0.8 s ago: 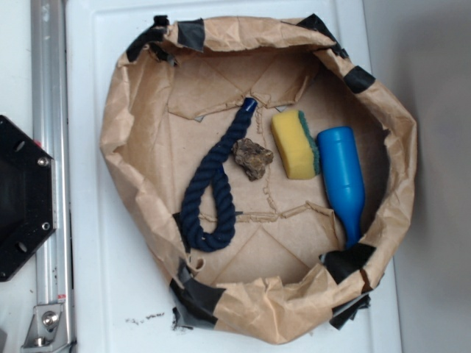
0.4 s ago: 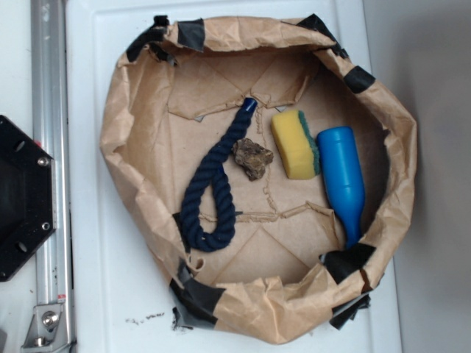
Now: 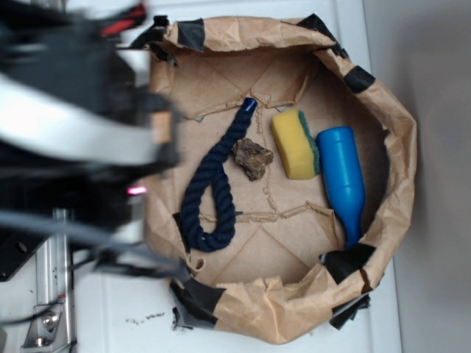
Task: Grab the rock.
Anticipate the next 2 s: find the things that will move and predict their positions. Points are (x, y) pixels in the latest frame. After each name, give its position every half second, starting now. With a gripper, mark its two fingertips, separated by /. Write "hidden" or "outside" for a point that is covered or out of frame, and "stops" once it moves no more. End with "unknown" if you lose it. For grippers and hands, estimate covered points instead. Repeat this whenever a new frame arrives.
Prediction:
black robot gripper: (129, 85)/(121, 162) (233, 103)/(224, 162) (258, 134)/(249, 180) (273, 132)/(265, 174) (288, 130)/(281, 168)

